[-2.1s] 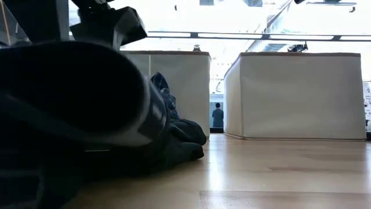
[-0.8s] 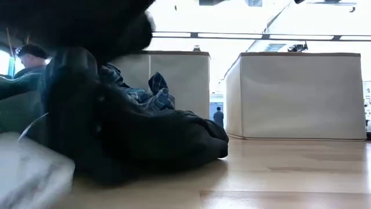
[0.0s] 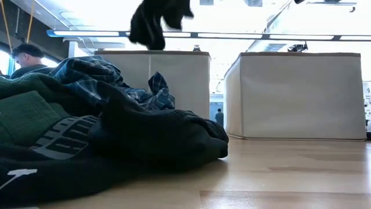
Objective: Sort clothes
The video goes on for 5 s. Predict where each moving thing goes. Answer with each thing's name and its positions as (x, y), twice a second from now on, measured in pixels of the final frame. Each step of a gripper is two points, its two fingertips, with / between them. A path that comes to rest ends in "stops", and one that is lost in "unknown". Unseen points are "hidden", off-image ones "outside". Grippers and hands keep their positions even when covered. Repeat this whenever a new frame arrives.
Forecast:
black socks with grey lettering: (104, 148) (104, 148) (104, 148) (103, 149) (101, 151) (120, 112) (159, 16) hidden hidden hidden hidden
left gripper: outside (157, 24)/(165, 19) outside outside (148, 142)/(167, 140) (154, 142)/(168, 141) outside outside outside (151, 75)/(165, 73) outside

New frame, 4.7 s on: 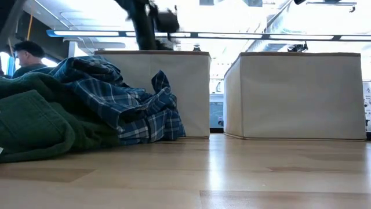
green garment: (45, 118) (45, 118) (45, 118) (45, 118) (50, 120) (90, 64) (116, 26) hidden (168, 38) (154, 41) (131, 47)
blue plaid shirt: (116, 102) (116, 102) (116, 102) (116, 102) (115, 99) (105, 85) (121, 74) (143, 79) (124, 95) (116, 105) (116, 111)
left gripper: (150, 65)/(169, 63) outside outside outside (3, 107)/(17, 105) outside outside outside outside outside outside

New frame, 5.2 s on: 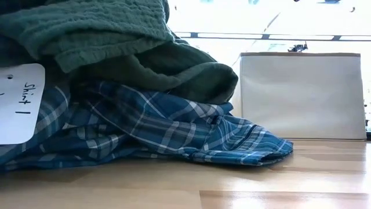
green garment: (122, 49) (106, 60) (141, 45) (164, 31) (157, 30) (151, 29) (149, 36) (151, 49) (151, 50) (151, 50) hidden
left gripper: outside (81, 49)/(96, 49) outside outside outside outside outside (158, 73)/(169, 73) (152, 56)/(170, 53) (147, 59)/(156, 58) (148, 76)/(156, 75)

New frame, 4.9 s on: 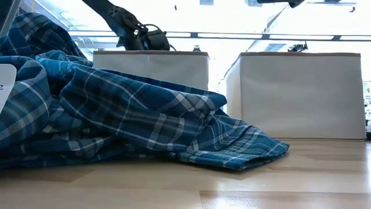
blue plaid shirt: (115, 110) (115, 110) (113, 110) (112, 109) (112, 109) (112, 109) (122, 112) (139, 118) (137, 117) (155, 50) (158, 27)
beige fabric bin: (149, 95) (149, 95) (143, 94) (137, 94) stops
left gripper: (142, 80)/(151, 80) (171, 59)/(179, 57) (171, 63)/(185, 58) (171, 67)/(190, 59) outside outside outside (38, 110)/(61, 110) (56, 85)/(72, 85) outside outside

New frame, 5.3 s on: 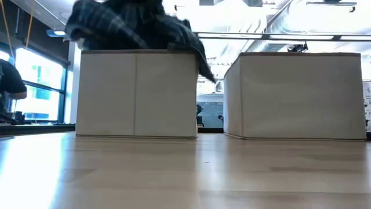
blue plaid shirt: (139, 32) (139, 41) (139, 50) (145, 55) (152, 57) (153, 58) (152, 57) (151, 58) (146, 55) stops
beige fabric bin: (137, 94) (137, 94) (137, 94) (141, 94) (146, 95) (147, 95) (147, 95) (142, 94) (134, 93) stops
left gripper: (142, 26)/(152, 26) (146, 43)/(156, 42) (150, 59)/(159, 58) (146, 71)/(155, 71) (140, 82)/(150, 82) (151, 76)/(160, 75) (167, 65)/(175, 64) (172, 76)/(182, 73) (175, 57)/(188, 54) (180, 52)/(193, 49) (187, 57)/(196, 53)

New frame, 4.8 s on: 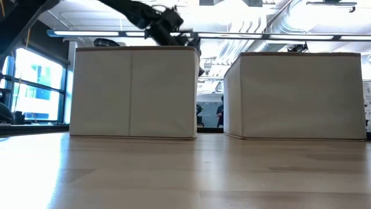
blue plaid shirt: (146, 55) (147, 55) (146, 56) (146, 57) (145, 55) (146, 57) (148, 58) (155, 50) hidden hidden hidden
left gripper: (183, 59)/(197, 53) (178, 62)/(188, 59) (165, 71)/(174, 69) (154, 74)/(164, 72) (155, 53)/(166, 51) (134, 62)/(146, 60) (132, 69)/(142, 68) (172, 48)/(179, 46) (180, 49)/(188, 46) (160, 64)/(168, 63) (148, 73)/(157, 73)

